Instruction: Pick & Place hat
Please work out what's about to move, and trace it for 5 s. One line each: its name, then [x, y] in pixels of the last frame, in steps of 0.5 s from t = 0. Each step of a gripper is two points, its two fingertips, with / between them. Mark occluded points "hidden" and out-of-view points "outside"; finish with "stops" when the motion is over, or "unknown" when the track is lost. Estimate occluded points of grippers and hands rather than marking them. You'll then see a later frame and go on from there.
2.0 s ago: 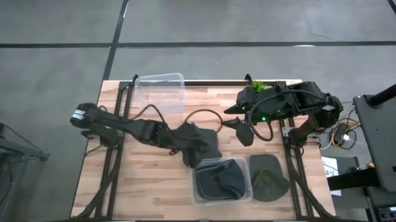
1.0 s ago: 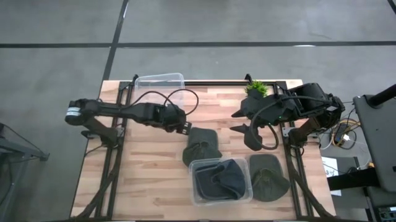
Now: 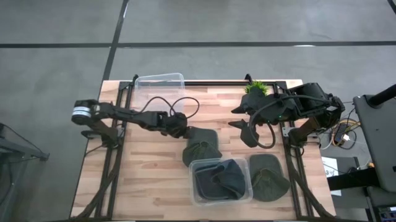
dark green cap: [202, 147] [201, 147] [205, 134] [206, 120] [205, 119] [204, 120] [201, 123] [194, 116] [183, 105] [169, 93] [153, 82]
robot's left gripper: [187, 135]/[192, 135] [191, 136]/[192, 137] [200, 126]/[200, 126] [193, 105]/[193, 105] [192, 108]/[192, 108] [190, 109]/[190, 109] [189, 110]/[189, 110] [182, 106]/[184, 108] [168, 92]/[171, 96] [152, 82]/[154, 85] [148, 79]/[149, 83]
robot's right gripper: [229, 123]/[232, 113] [229, 123]/[232, 113] [230, 124]/[232, 113] [226, 108]/[231, 99] [218, 102]/[220, 93] [208, 103]/[212, 95] [205, 108]/[206, 104] [202, 107]/[202, 107] [199, 101]/[199, 101] [180, 76]/[180, 76] [166, 74]/[166, 74]

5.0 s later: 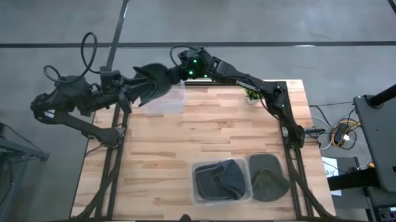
dark green cap: [153, 82] [157, 84] [158, 89] [161, 92] [163, 95] stops
robot's left gripper: [148, 79]/[149, 83] [149, 81]/[150, 85] [149, 82]/[151, 85] [149, 82]/[151, 85] [149, 82]/[151, 86] [150, 83]/[151, 87] [150, 84]/[152, 88] [153, 85]/[155, 89] stops
robot's right gripper: [166, 74]/[166, 74] [168, 76]/[168, 76] [167, 82]/[168, 82] [170, 85]/[171, 85] [169, 85]/[176, 84] [169, 83]/[174, 79] [189, 103]/[192, 98] [217, 117]/[220, 110] [218, 133]/[220, 126] [241, 137]/[245, 132] [263, 148]/[267, 146]

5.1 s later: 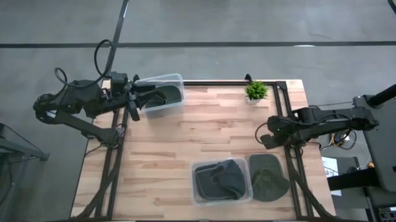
robot's left gripper: [155, 86]/[157, 91] [158, 88]/[160, 92] [158, 88]/[160, 92] [158, 87]/[160, 92] [158, 88]/[160, 92] [159, 89]/[161, 94] [163, 92]/[165, 96] [167, 91]/[169, 95] stops
robot's right gripper: [266, 149]/[271, 148] [268, 156]/[273, 154] [278, 170]/[285, 167] [274, 177]/[281, 175] [271, 177]/[277, 174] [268, 173]/[272, 167] [276, 148]/[277, 141] [267, 151]/[267, 145] [258, 150]/[259, 146] [253, 152]/[253, 148] [256, 160]/[256, 155]

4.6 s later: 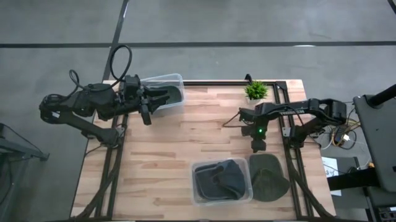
dark green cap: [269, 178] [269, 178] [269, 178] [269, 178] [269, 180] [266, 178] [261, 162] [251, 141] [235, 117] [215, 88] [200, 69]
robot's right gripper: [253, 153]/[253, 149] [254, 159]/[253, 155] [248, 156]/[246, 152] [254, 160]/[251, 156] [254, 164]/[251, 160] [258, 160]/[258, 160] [262, 145]/[262, 145] [256, 129]/[256, 129] [250, 113]/[250, 113] [238, 91]/[238, 91] [227, 60]/[227, 60]

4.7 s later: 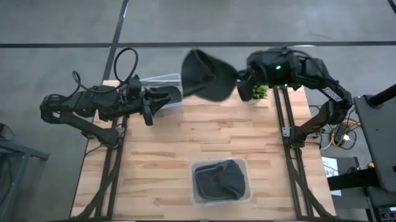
dark green cap: [207, 76] [195, 65] [183, 53] [175, 47] [170, 49] [153, 44] [143, 47] [150, 69] [153, 77] [155, 85] [157, 89]
robot's left gripper: [168, 94]/[170, 98] [168, 88]/[170, 90] [178, 80]/[180, 81] [176, 74]/[179, 74] [177, 73]/[178, 73] [160, 63]/[160, 63] [153, 67]/[153, 67] [161, 87]/[161, 87] [161, 96]/[161, 96] [162, 98]/[162, 98] [164, 102]/[165, 98]
robot's right gripper: [234, 76]/[234, 76] [222, 52]/[222, 52] [213, 52]/[213, 52] [210, 55]/[210, 55] [208, 56]/[208, 56] [215, 57]/[221, 49] [225, 66]/[233, 52] [225, 69]/[232, 55] stops

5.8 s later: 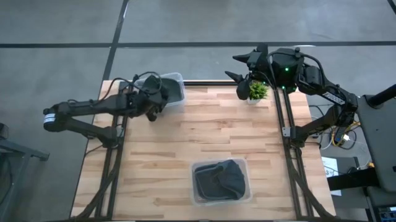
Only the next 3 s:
robot's left gripper: [169, 100]/[171, 95] [175, 87]/[178, 85] [185, 90]/[185, 90] [179, 106]/[179, 106] [175, 118]/[175, 118] [169, 123]/[169, 123] [163, 122]/[163, 122]
robot's right gripper: [225, 72]/[232, 58] [224, 85]/[227, 76] [222, 105]/[222, 105] [242, 104]/[242, 104] [252, 119]/[252, 119] [259, 129]/[259, 129] [259, 134]/[259, 134]

